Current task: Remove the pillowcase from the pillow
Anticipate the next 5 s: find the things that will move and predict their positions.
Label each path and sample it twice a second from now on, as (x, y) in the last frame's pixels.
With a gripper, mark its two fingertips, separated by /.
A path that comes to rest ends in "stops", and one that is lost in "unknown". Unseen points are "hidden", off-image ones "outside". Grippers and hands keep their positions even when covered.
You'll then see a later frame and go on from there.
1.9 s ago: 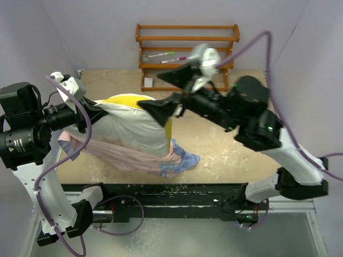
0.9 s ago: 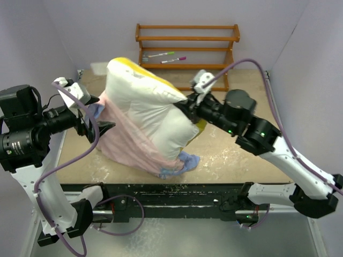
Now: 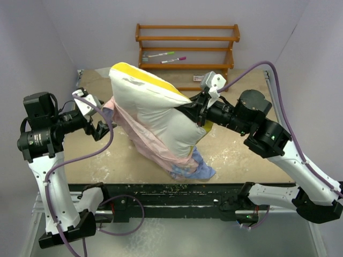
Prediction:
white pillow with yellow band: (158, 117) (157, 115) (179, 96) (194, 86) (188, 78) (185, 66) (172, 89) (135, 116) (121, 123) (113, 119) (113, 115)
pink and blue pillowcase: (155, 146) (157, 150) (164, 149) (173, 150) (172, 147) (169, 137) (185, 142) (172, 142) (162, 143) (143, 158) (145, 165)
robot's left gripper: (105, 103)/(117, 123) (113, 113)/(113, 113) (109, 121)/(109, 121) (105, 121)/(116, 136) (110, 129)/(121, 146) (103, 114)/(114, 135) (96, 90)/(113, 116) (102, 90)/(117, 120) (107, 104)/(114, 120) (104, 100)/(104, 101) (101, 84)/(101, 84)
robot's right gripper: (176, 104)/(176, 103) (171, 104)/(172, 103) (206, 75)/(207, 74) (257, 65)/(258, 64) (249, 53)/(250, 52) (243, 39)/(244, 38) (193, 64)/(194, 64) (137, 104)/(137, 103) (114, 115)/(115, 112) (177, 121)/(191, 107) (180, 158)/(193, 147)

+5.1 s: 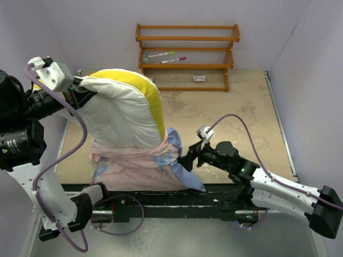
white pillow with yellow band: (114, 115) (108, 104) (105, 95) (89, 74) (76, 59) (59, 48) (126, 108) (137, 131) (147, 122) (147, 166) (140, 148)
pink and blue pillowcase: (146, 166) (145, 159) (143, 148) (143, 137) (156, 135) (174, 149) (173, 151) (181, 152) (181, 153) (183, 151) (191, 148)
robot's left gripper: (101, 84)/(101, 84) (91, 72)/(92, 73) (91, 69)/(91, 69) (55, 37)/(56, 38) (0, 11)/(1, 11) outside (89, 74)/(90, 75) (111, 109)/(111, 110) (115, 90)/(115, 90) (127, 128)/(127, 140) (119, 139)/(119, 144)
robot's right gripper: (177, 160)/(188, 148) (171, 164)/(180, 150) (176, 148)/(178, 147) (185, 143)/(185, 143) (207, 141)/(207, 142) (225, 146)/(226, 147) (204, 122)/(209, 124) (199, 106)/(208, 109) (198, 108)/(208, 110) (197, 110)/(206, 112) (197, 114)/(207, 115)

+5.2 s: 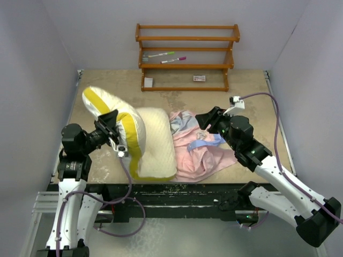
white pillow with yellow band: (137, 137) (138, 126) (139, 132) (140, 123) (139, 112) stops
pink and blue pillowcase: (194, 147) (200, 137) (204, 130) (210, 127) (215, 123) stops
robot's left gripper: (118, 112)/(118, 115) (113, 102)/(114, 117) (93, 133)/(91, 154) (75, 122)/(86, 138) (73, 103)/(88, 120) (97, 114)/(115, 120) (96, 131)/(114, 132) (101, 139)/(119, 142) stops
robot's right gripper: (197, 115)/(206, 117) (194, 117)/(208, 119) (197, 114)/(213, 117) (204, 113)/(221, 118) (210, 110)/(228, 116) (220, 110)/(238, 119) (240, 122)/(259, 133) (240, 132)/(260, 139) (234, 134)/(254, 138) (236, 132)/(256, 138) (237, 133)/(257, 138)

